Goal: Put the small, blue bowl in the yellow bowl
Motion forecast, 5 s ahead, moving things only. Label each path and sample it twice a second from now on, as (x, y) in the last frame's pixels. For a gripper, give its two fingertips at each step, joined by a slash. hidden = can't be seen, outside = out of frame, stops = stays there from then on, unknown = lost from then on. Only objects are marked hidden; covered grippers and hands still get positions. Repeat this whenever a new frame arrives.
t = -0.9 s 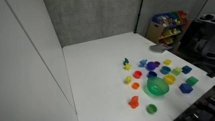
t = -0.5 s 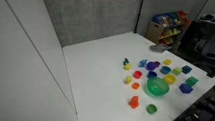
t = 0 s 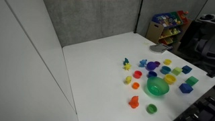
gripper: outside outside/(214, 54) (206, 60)/(197, 63) (201, 65)/(191, 68) (197, 66)/(188, 69) (190, 70)/(180, 71) (185, 68)/(176, 68) (184, 68)/(173, 66) (183, 71)/(172, 69) (181, 73)/(170, 69) (176, 74)/(167, 70)

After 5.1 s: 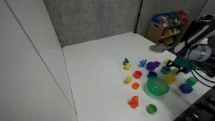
small blue bowl: (165, 70) (165, 70) (165, 71) (168, 69) (170, 71) (172, 73) (173, 74) (174, 76) (173, 76) stops
gripper: (176, 74)/(167, 70) (173, 73)/(167, 70) (171, 72)/(169, 72) (173, 71)/(172, 70) (180, 73)/(179, 72) (179, 74)/(178, 74) (179, 75)/(178, 75) (179, 77)/(178, 77) (178, 77)/(176, 76) stops

